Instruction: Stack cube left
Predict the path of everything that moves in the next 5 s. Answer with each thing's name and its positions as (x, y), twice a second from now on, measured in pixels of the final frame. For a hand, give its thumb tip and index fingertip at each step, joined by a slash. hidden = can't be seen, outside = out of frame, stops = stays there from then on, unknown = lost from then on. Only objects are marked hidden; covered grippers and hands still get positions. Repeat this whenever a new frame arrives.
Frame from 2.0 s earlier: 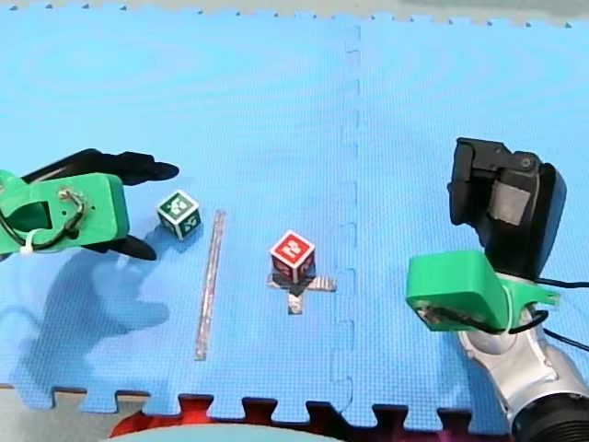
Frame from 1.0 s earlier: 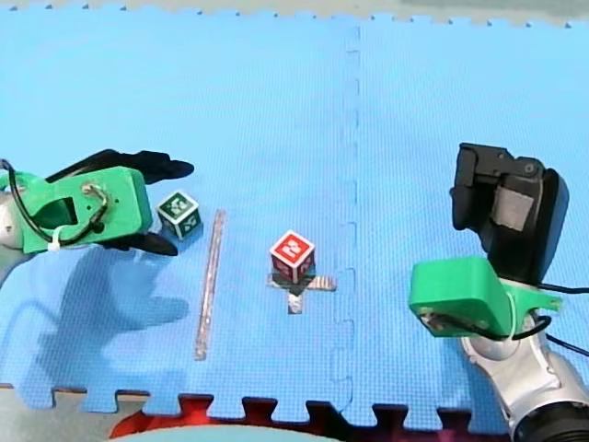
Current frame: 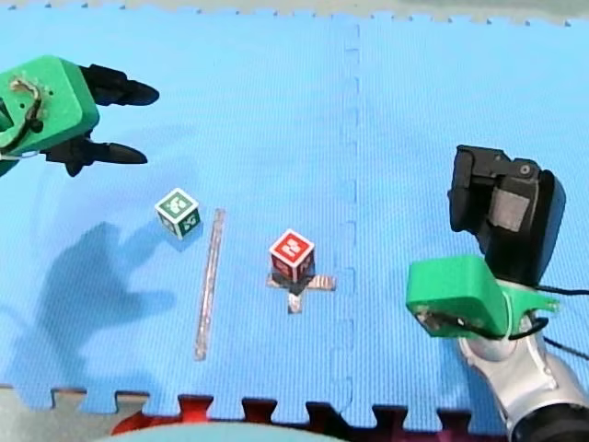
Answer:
left robot hand: (146, 160)/(158, 95) (136, 163)/(144, 89) (127, 166)/(136, 85) (138, 164)/(150, 88) (158, 162)/(165, 94) (160, 168)/(169, 102) (157, 179)/(165, 110) (154, 180)/(161, 115) (158, 169)/(168, 99) (156, 189)/(163, 110) (160, 202)/(168, 120)
right robot hand: (450, 193)/(456, 227) (449, 192)/(456, 227) (449, 195)/(456, 229) (449, 194)/(457, 229) (450, 196)/(457, 232) (451, 198)/(458, 234) (452, 198)/(459, 233) (452, 191)/(460, 226) (455, 179)/(464, 213) stops

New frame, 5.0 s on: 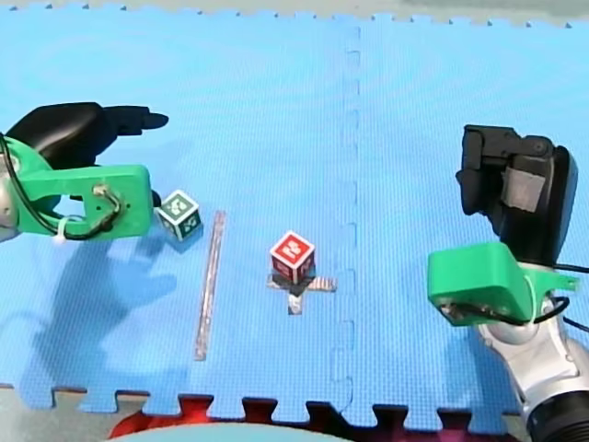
left robot hand: (160, 202)/(168, 120) (157, 221)/(170, 142) (153, 228)/(164, 150) (152, 236)/(160, 158) (159, 235)/(167, 158) (168, 239)/(174, 164) (172, 244)/(178, 171) (175, 250)/(184, 175) (178, 252)/(188, 179) stops
right robot hand: (458, 176)/(468, 212) (455, 174)/(465, 209) (452, 175)/(462, 211) (453, 179)/(463, 215) (456, 179)/(465, 216) (456, 183)/(465, 220) (454, 186)/(463, 223) (455, 188)/(464, 225) stops

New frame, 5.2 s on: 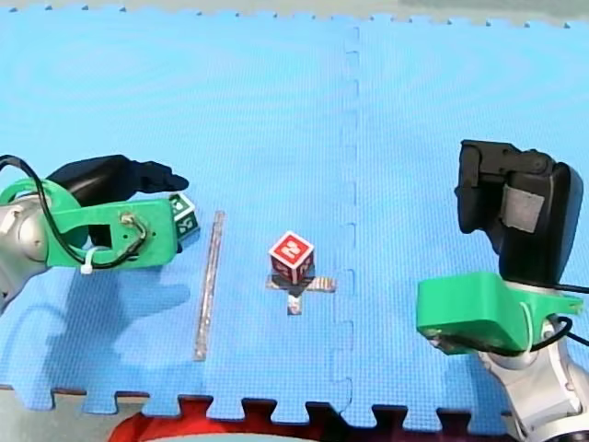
green cube with white markings: (178, 217) (168, 239) (167, 243) (167, 245) stops
left robot hand: (180, 250)/(188, 184) (175, 258)/(187, 219) (169, 262)/(181, 222) (168, 260)/(182, 223) (187, 214)/(203, 193) (209, 158)/(225, 149) (195, 160)/(215, 106) (164, 201)/(186, 97) (154, 228)/(174, 134) (160, 247)/(174, 165) (166, 260)/(177, 181)
right robot hand: (456, 191)/(466, 230) (457, 193)/(466, 232) (456, 194)/(464, 233) (455, 194)/(463, 232) (453, 196)/(460, 233) (450, 198)/(457, 236) (449, 201)/(457, 238) (451, 201)/(459, 237) (454, 199)/(462, 236) (455, 196)/(463, 234) (456, 193)/(464, 231)

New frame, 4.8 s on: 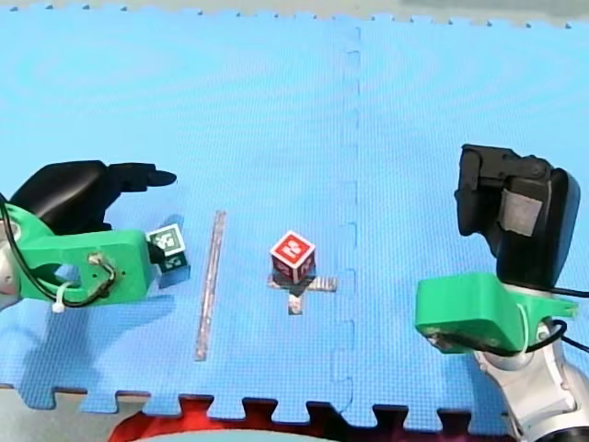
green cube with white markings: (168, 250) (168, 250) (167, 248) (168, 246) (168, 246) (168, 246) (168, 246) (168, 248) (168, 253) (167, 248) (177, 213)
left robot hand: (164, 257)/(176, 179) (168, 264)/(179, 184) (166, 264)/(179, 177) (161, 263)/(179, 174) (163, 263)/(180, 169) (166, 263)/(180, 172) (166, 272)/(185, 196) (167, 278)/(188, 222) (172, 277)/(190, 239) (173, 271)/(190, 233) (181, 240)/(206, 197)
right robot hand: (456, 194)/(464, 232) (456, 192)/(464, 230) (456, 193)/(464, 231) (457, 194)/(464, 233) (457, 193)/(465, 231) (458, 190)/(466, 229) (462, 187)/(469, 226) (464, 180)/(472, 221) (467, 176)/(475, 217) (464, 176)/(472, 218) (461, 186)/(468, 225)

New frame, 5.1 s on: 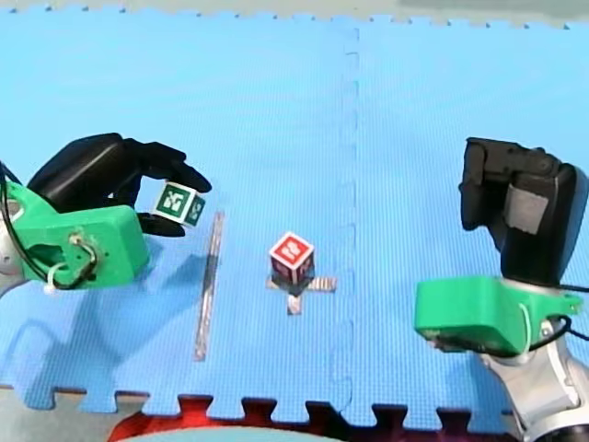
green cube with white markings: (179, 204) (192, 161) (226, 160) (271, 175) (289, 181) (292, 195) (288, 210) (285, 221) (283, 224) (282, 234) (284, 238)
left robot hand: (183, 232)/(210, 189) (197, 190)/(225, 142) (230, 189)/(260, 142) (271, 203)/(308, 162) (287, 209)/(327, 171) (290, 222)/(329, 187) (288, 236)/(325, 202) (285, 246)/(320, 213) (283, 249)/(318, 215) (281, 260)/(315, 226) (283, 263)/(318, 230)
right robot hand: (461, 188)/(467, 227) (460, 188)/(467, 227) (458, 187)/(463, 226) (456, 181)/(462, 219) (456, 172)/(460, 211) (454, 167)/(459, 206) (455, 165)/(459, 205) (456, 166)/(461, 207) (453, 165)/(458, 205) (452, 166)/(456, 206) (448, 168)/(452, 208)

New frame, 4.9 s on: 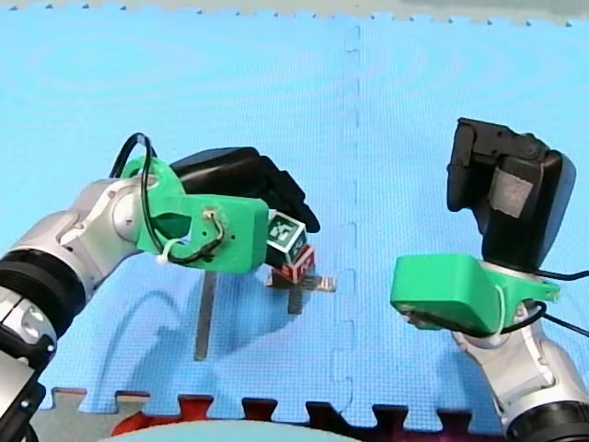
green cube with white markings: (283, 238) (291, 239) (293, 237) (294, 237) (291, 230) (289, 222) (287, 225) (283, 233) (285, 237) (287, 240) (286, 243)
left robot hand: (283, 263)/(317, 230) (289, 263)/(325, 228) (294, 262)/(327, 225) (295, 262)/(329, 225) (292, 256)/(324, 219) (291, 248)/(323, 211) (287, 250)/(320, 216) (284, 255)/(315, 224) (285, 260)/(317, 229) (287, 265)/(319, 233) (285, 268)/(318, 236)
right robot hand: (449, 168)/(453, 208) (443, 169)/(446, 209) (440, 173)/(443, 213) (437, 177)/(441, 217) (441, 180)/(445, 220) (443, 181)/(446, 221) (443, 177)/(447, 218) (442, 175)/(446, 216) (438, 175)/(442, 215) stops

